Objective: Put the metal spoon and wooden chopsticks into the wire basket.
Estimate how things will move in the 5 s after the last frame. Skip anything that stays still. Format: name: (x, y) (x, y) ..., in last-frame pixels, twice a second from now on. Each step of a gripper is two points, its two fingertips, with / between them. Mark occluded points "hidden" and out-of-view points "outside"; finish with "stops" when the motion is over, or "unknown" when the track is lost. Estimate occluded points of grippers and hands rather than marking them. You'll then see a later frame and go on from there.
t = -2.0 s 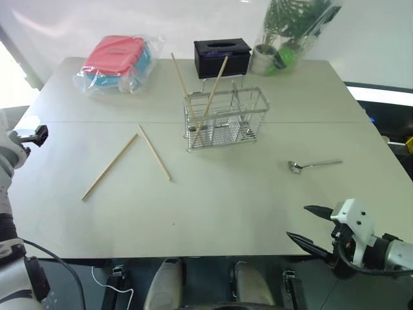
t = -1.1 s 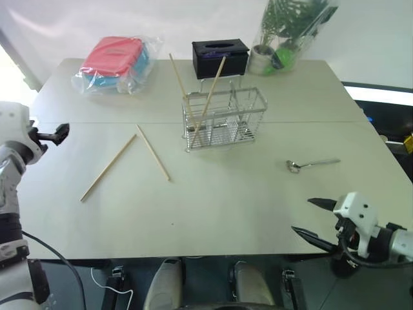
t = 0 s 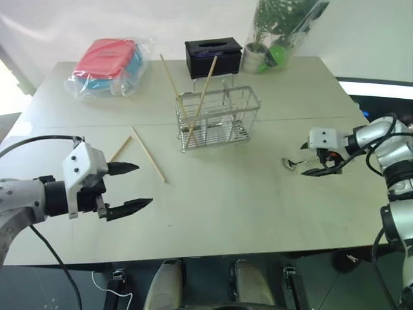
metal spoon: (308, 161) (303, 159) (303, 159) (303, 159) (303, 160) (276, 143) (250, 44) (239, 84) (231, 105) (233, 105) (236, 104)
left gripper: (139, 167)/(154, 199) (142, 163)/(156, 195) (141, 153)/(156, 186) (141, 149)/(156, 182) (141, 150)/(157, 183) (141, 143)/(157, 176) (141, 138)/(157, 169) (141, 137)/(157, 168) (134, 129)/(152, 160) (95, 120)/(119, 140) (96, 135)/(115, 147)
right gripper: (300, 149)/(301, 174) (298, 150)/(298, 169) (299, 158)/(298, 161) (298, 154)/(297, 163) (295, 157)/(295, 160) (272, 142)/(271, 145) (248, 41)/(248, 44) (235, 76)/(236, 79) (246, 45)/(236, 62) (258, 97)/(251, 128) (252, 138)/(242, 164)

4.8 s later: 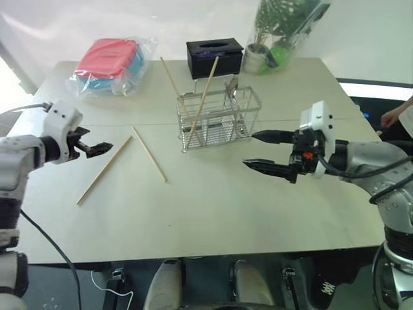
wooden chopstick: (105, 170) (102, 170) (99, 169) (83, 73) (134, 33) (193, 55) (201, 83) (200, 94) stops
left gripper: (90, 131)/(114, 145) (106, 141)/(118, 149) (121, 151)/(123, 153) (81, 50)/(84, 50) (124, 0)/(128, 0) (190, 27)/(194, 28) (199, 39)/(216, 45) (140, 34)/(169, 40) (114, 78)/(141, 79) (128, 117)/(146, 116) (138, 129)/(147, 129)
right gripper: (251, 135)/(242, 161) (253, 141)/(243, 168) (255, 148)/(245, 174) (256, 150)/(245, 175) (259, 152)/(247, 176) (263, 149)/(249, 172) (266, 142)/(251, 164) (264, 138)/(249, 159) (262, 138)/(247, 159) stops

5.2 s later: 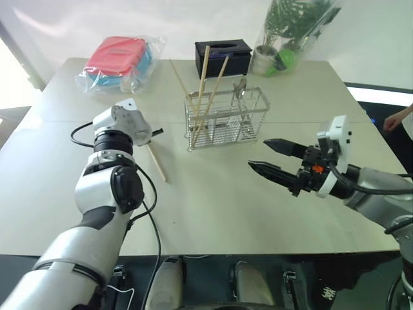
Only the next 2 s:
wooden chopstick: (153, 154) (146, 68) (179, 22) (206, 65) (210, 91)
left gripper: (143, 134)/(147, 134) (123, 91)/(127, 91) outside (203, 11)/(213, 14) (202, 39)/(224, 50)

